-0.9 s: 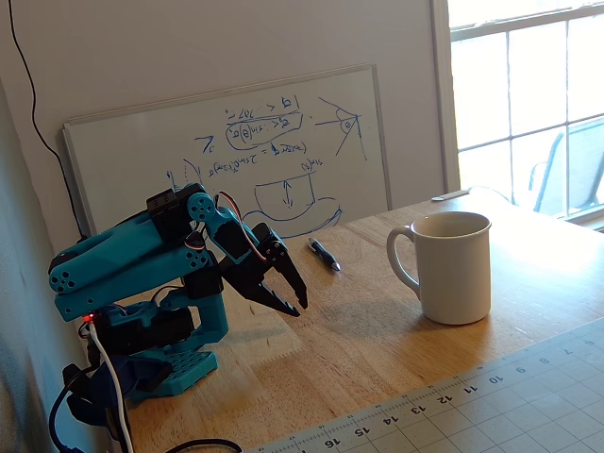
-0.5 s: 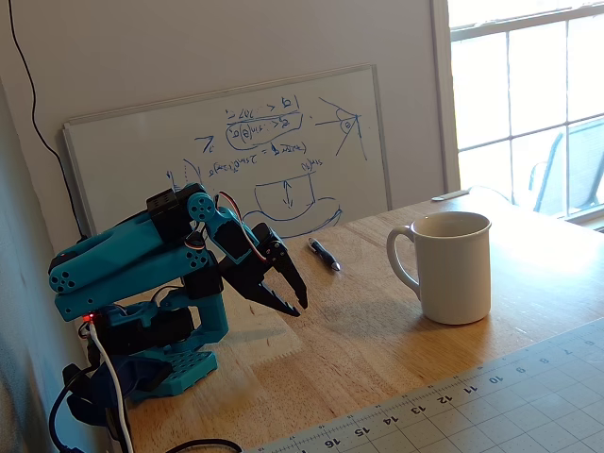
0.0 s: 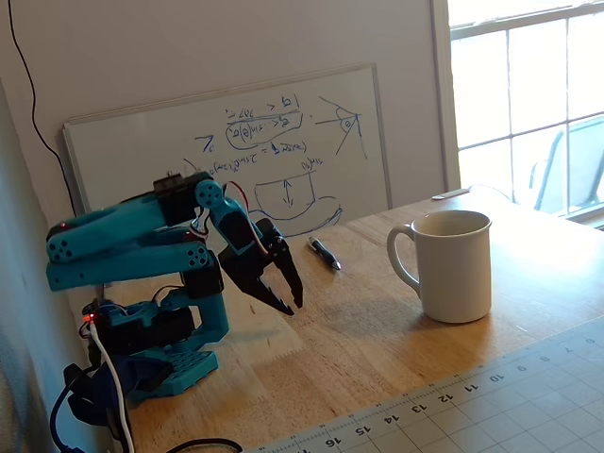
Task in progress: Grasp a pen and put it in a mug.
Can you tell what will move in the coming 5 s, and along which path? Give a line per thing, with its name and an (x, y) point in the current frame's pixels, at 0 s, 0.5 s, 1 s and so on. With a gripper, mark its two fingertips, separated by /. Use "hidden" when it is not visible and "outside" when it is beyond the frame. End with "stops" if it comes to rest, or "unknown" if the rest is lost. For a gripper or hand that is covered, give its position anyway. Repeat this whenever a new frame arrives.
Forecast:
dark blue pen: (324, 254) (324, 254) (324, 254) (324, 254) (324, 254) (323, 254) (317, 255) (315, 253) (324, 216) (361, 161) (397, 121)
gripper: (295, 314)/(298, 311) (311, 280)/(339, 266) (312, 253)/(345, 245) (325, 243)/(355, 237) (321, 249)/(351, 243) (313, 262)/(343, 257) (312, 265)/(329, 263) (313, 264)/(318, 263) (316, 220)/(321, 219) (359, 164)/(364, 163) (396, 120)/(400, 120)

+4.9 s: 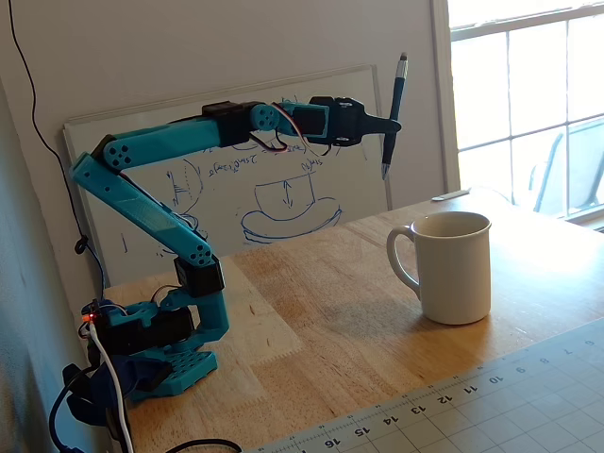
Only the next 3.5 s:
dark blue pen: (394, 117) (408, 135) (421, 153) (430, 183) (439, 217) (447, 250) stops
gripper: (394, 126)/(399, 127) (396, 130)/(399, 130) (422, 162)/(425, 163) (433, 181)/(436, 183) (437, 214)/(442, 216) (427, 163)/(432, 159) (380, 195)/(382, 192) (325, 278)/(326, 277)

